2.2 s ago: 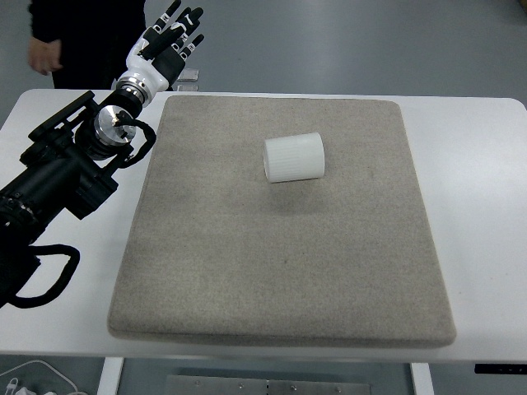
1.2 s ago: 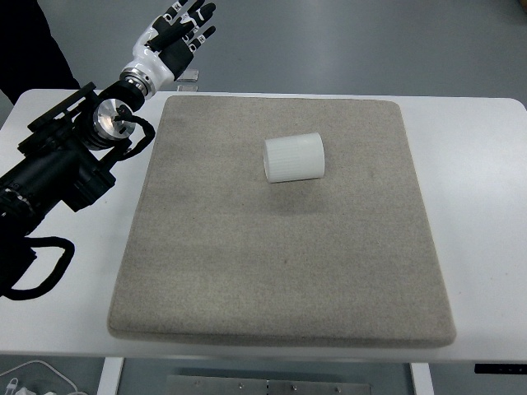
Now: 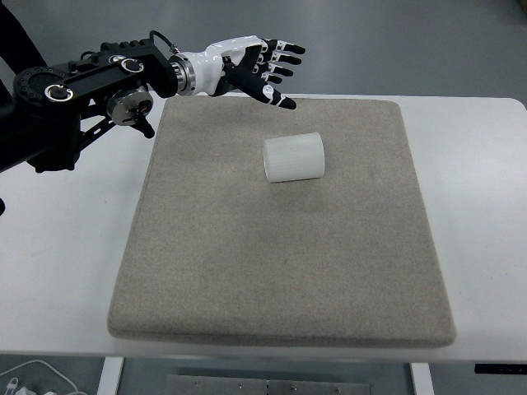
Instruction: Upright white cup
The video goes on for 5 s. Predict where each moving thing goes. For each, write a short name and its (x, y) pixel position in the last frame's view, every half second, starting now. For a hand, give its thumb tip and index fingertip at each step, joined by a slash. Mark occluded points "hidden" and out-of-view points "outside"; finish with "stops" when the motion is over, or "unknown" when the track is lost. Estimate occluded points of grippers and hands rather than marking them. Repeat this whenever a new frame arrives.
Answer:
white cup: (294, 158) (294, 158) (294, 158) (294, 158) (294, 158) (294, 158) (294, 153) (290, 121) (270, 94) (243, 89) (226, 98)
black and white robot hand: (295, 105)/(305, 51) (286, 140)/(306, 88) (296, 168)/(321, 117) (296, 170)/(320, 120) (291, 173)/(315, 124) (294, 179)/(318, 135) (296, 172)/(317, 131) (294, 140)/(308, 96) (273, 108)/(272, 61) (243, 104)/(233, 55) (224, 114)/(207, 66)

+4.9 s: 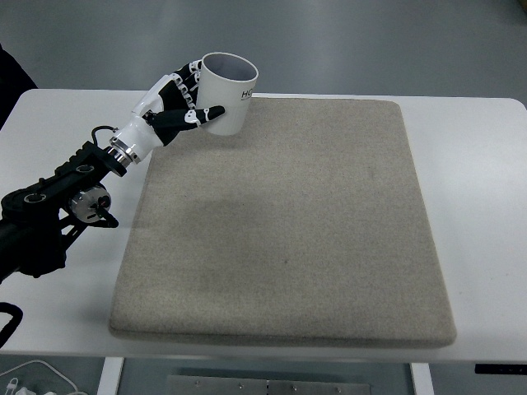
white cup: (226, 94) (226, 115) (229, 122) (240, 129) (233, 134) (232, 138) (221, 149) stops
black and white robot hand: (224, 109)/(207, 61) (223, 130)/(208, 82) (229, 137)/(214, 91) (240, 143)/(225, 98) (234, 148)/(221, 103) (237, 148)/(224, 100) (235, 142)/(225, 87) (215, 109)/(200, 53) (186, 43)/(158, 0) (158, 11)/(125, 0) (166, 30)/(140, 8)

